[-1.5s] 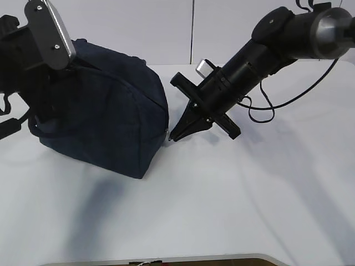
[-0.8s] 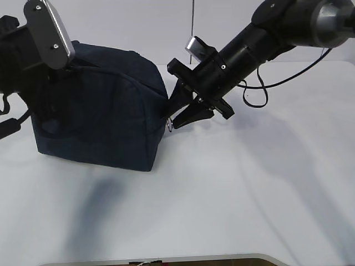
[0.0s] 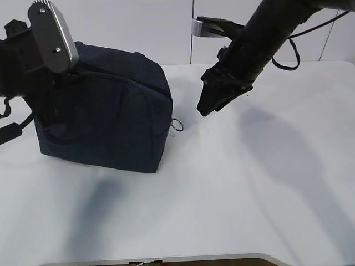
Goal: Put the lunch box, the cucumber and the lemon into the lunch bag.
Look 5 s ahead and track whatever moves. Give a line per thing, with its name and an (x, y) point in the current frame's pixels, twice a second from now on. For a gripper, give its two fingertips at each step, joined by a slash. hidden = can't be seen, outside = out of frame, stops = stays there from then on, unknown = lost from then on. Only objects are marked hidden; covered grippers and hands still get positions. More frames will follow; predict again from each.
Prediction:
robot's left gripper: (83, 75)/(83, 75) (83, 75)/(84, 77) (72, 49)/(82, 73) (87, 39)/(97, 68) (63, 89)/(64, 120) outside outside outside stops
robot's right gripper: (202, 112)/(213, 108) (211, 113)/(214, 103) (213, 102)/(217, 91) (219, 78)/(223, 66) (232, 41)/(236, 27) outside (332, 12)/outside outside outside outside outside

